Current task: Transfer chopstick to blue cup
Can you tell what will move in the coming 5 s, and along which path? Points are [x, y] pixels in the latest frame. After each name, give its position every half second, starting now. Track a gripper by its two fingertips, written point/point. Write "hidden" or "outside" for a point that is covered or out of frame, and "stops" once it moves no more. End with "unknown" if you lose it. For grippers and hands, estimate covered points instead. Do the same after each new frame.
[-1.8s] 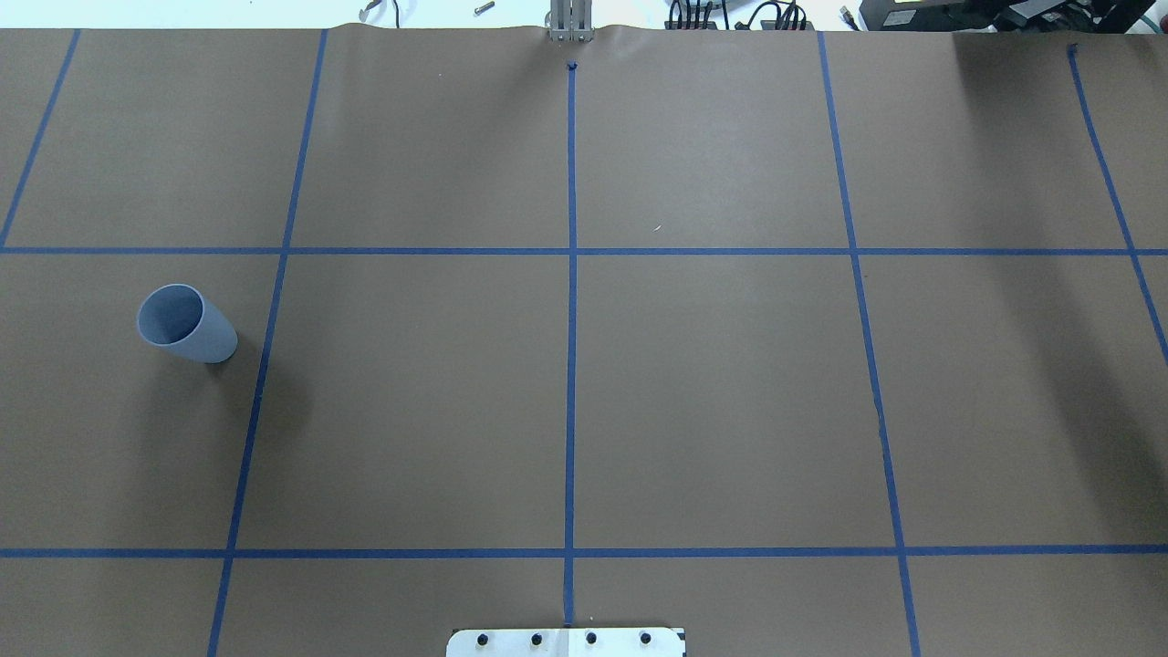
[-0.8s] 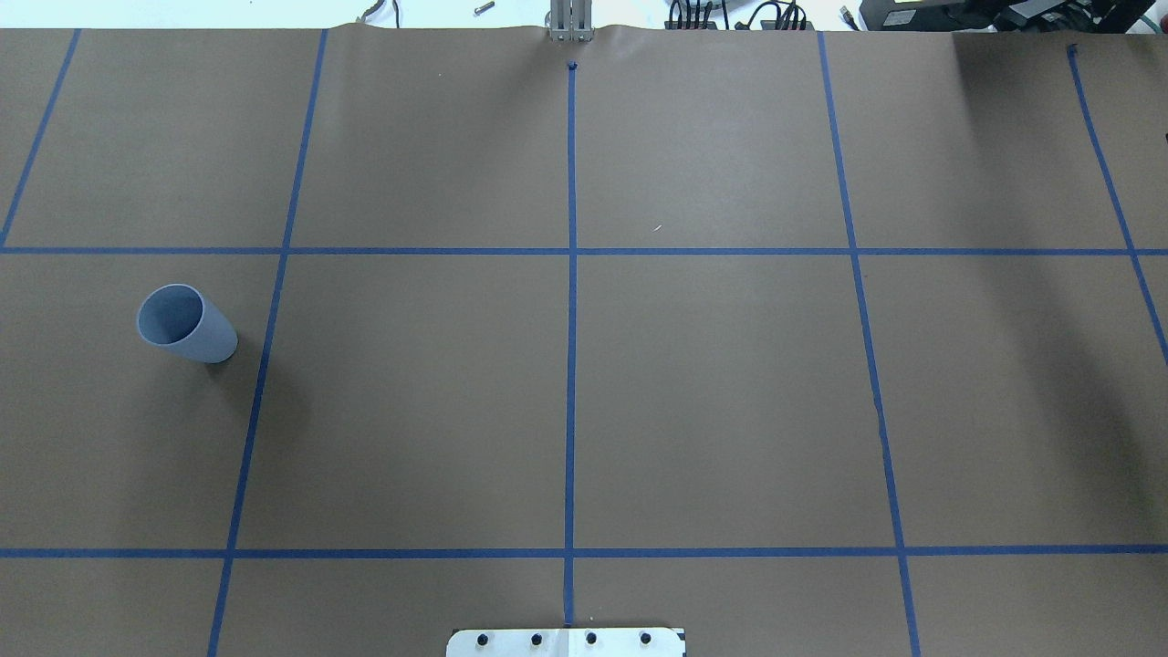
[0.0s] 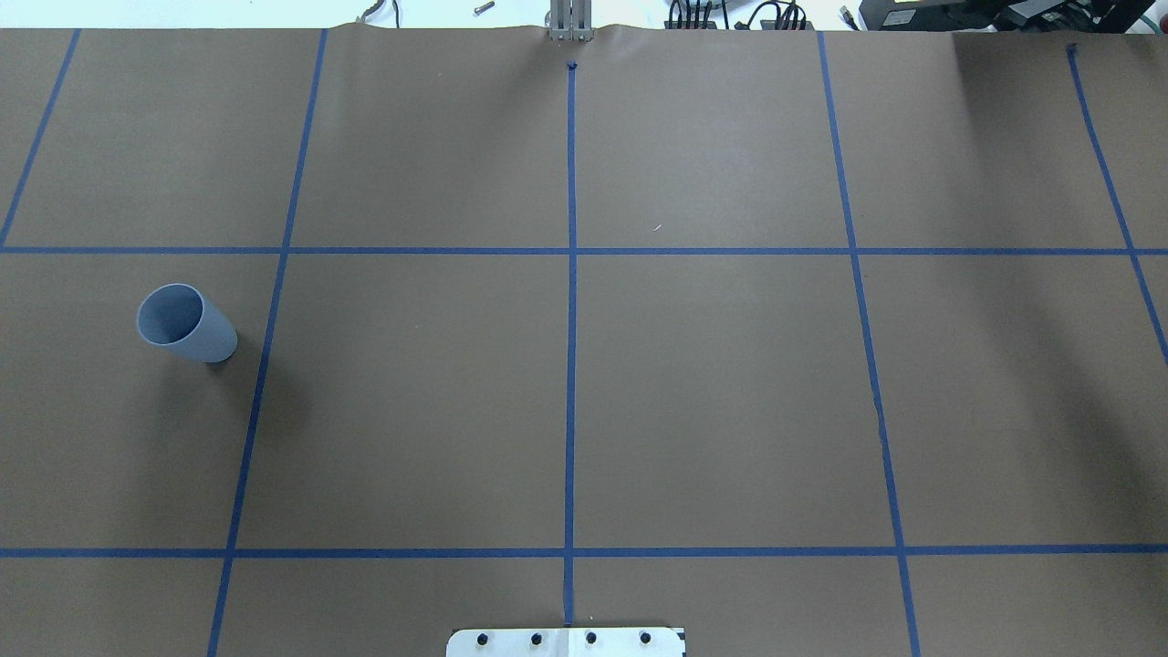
blue cup: [186, 323] [186, 323] [186, 323] [186, 323] [202, 320] [310, 313] [442, 306] [574, 298] [579, 315] [580, 330] [580, 330]
robot's left gripper: outside outside/[30, 222] [63, 274]/[131, 279] [113, 300]/[180, 306] [156, 314]/[190, 317] [242, 281]/[245, 281] [444, 262]/[448, 261] [541, 302]/[545, 302] [545, 320]/[550, 319] [516, 317]/[563, 307] [404, 254]/[478, 228]
robot's right gripper: outside outside outside [1166, 223]/outside [1160, 224]/outside [1156, 223]/outside [1148, 226]/outside [1147, 226]/outside [1146, 226]/outside [1146, 226]/outside outside

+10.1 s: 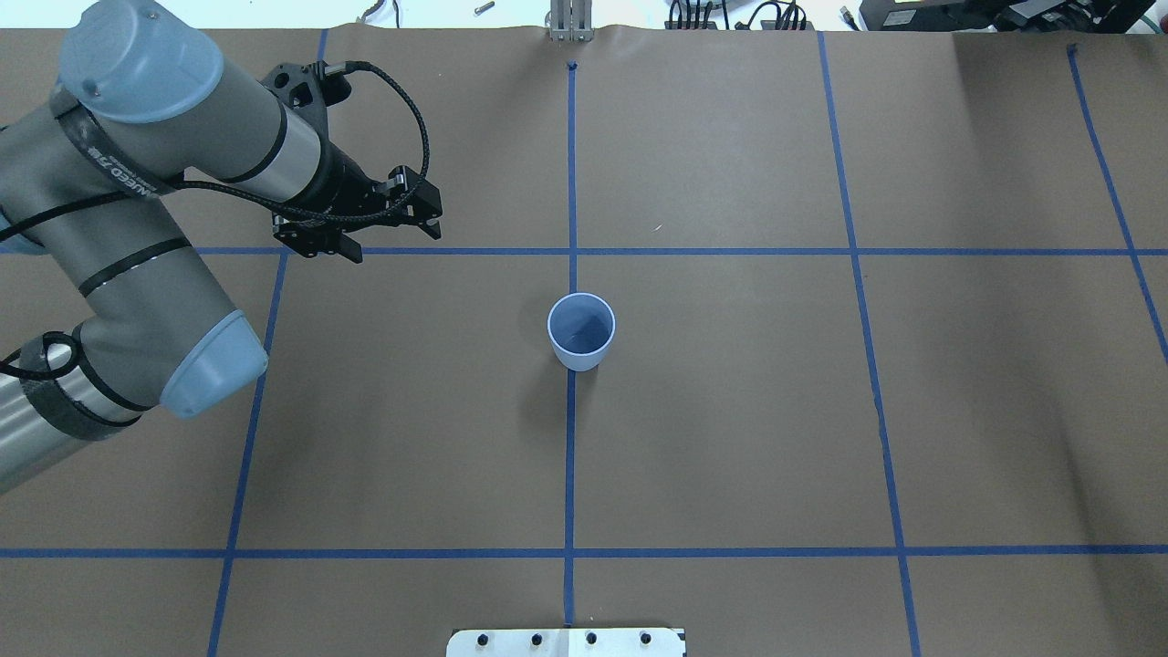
pink chopstick: hidden [969, 203] [869, 230] [714, 310] [648, 327] [620, 310] [617, 316] [615, 323] stops
robot's left gripper: [362, 253]/[434, 232] [360, 255]/[431, 234] [358, 256]/[429, 235] [358, 256]/[428, 236] [356, 256]/[427, 236] [355, 256]/[426, 235] [356, 256]/[427, 235] [357, 256]/[427, 235] [355, 255]/[426, 235] [297, 216]/[368, 204] [130, 150]/[202, 161]
robot's right gripper: outside [1115, 200]/[1122, 204] [882, 218]/[890, 223] [728, 299]/[737, 304] [656, 321]/[664, 325] [628, 298]/[635, 302] [617, 289]/[625, 293] [593, 276]/[636, 297] [633, 214]/[713, 255] [823, 158]/[900, 177] [968, 129]/[1042, 132]

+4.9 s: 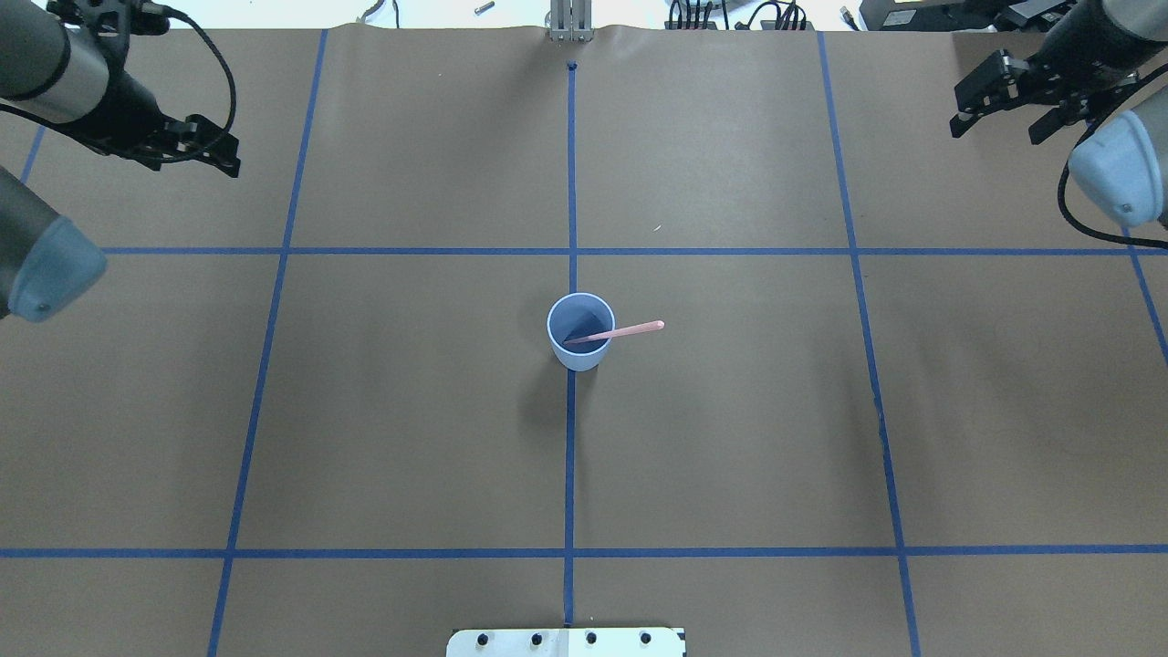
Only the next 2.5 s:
robot's left gripper: [159, 161]/[232, 168] [4, 108]/[72, 126] outside/[0, 183] outside outside outside
robot's right gripper: [950, 135]/[1024, 140] [1027, 115]/[1098, 108] [1056, 113]/[1126, 106] [1078, 115]/[1149, 111] [1091, 126]/[1161, 121] [1094, 131]/[1165, 126]

